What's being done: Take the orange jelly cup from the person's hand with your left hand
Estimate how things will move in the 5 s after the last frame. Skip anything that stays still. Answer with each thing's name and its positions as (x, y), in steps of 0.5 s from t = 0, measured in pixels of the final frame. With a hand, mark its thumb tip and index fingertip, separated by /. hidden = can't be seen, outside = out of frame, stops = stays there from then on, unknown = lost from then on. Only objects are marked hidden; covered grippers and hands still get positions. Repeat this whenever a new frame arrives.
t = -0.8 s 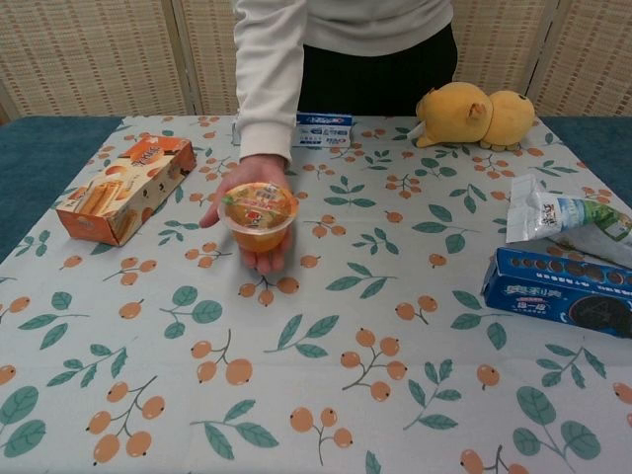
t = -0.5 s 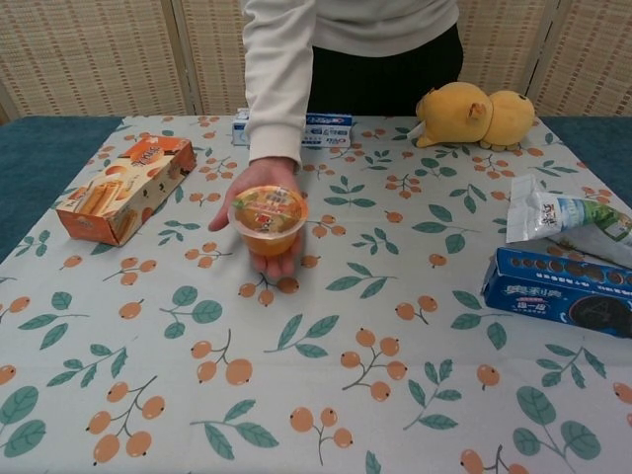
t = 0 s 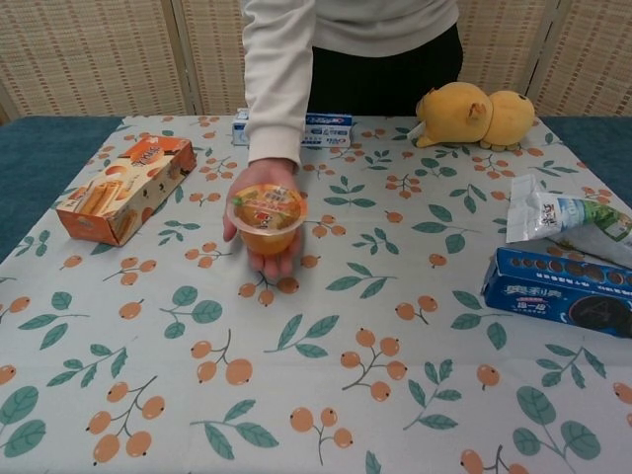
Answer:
orange jelly cup: (268, 219) (261, 217) (259, 218) (259, 218) (260, 220) (246, 211) (177, 228) (143, 258) (151, 267) (140, 269) (137, 271)
left robot hand: outside (59, 189)/(129, 96) (173, 221)/(245, 148) (237, 237)/(307, 178) (254, 247)/(309, 206) (247, 239)/(289, 204) (177, 259)/(227, 222) (139, 289)/(194, 252) (136, 298)/(206, 240) (45, 222)/(110, 143) outside
human hand on the right: (227, 238)/(256, 269) (228, 226)/(251, 271) (227, 224)/(248, 271) (227, 224)/(247, 271) (229, 226)/(248, 272) (234, 230)/(250, 280) (239, 234)/(255, 279) (240, 236)/(257, 276) (239, 236)/(255, 275) (236, 234)/(252, 272) (227, 222)/(242, 259)

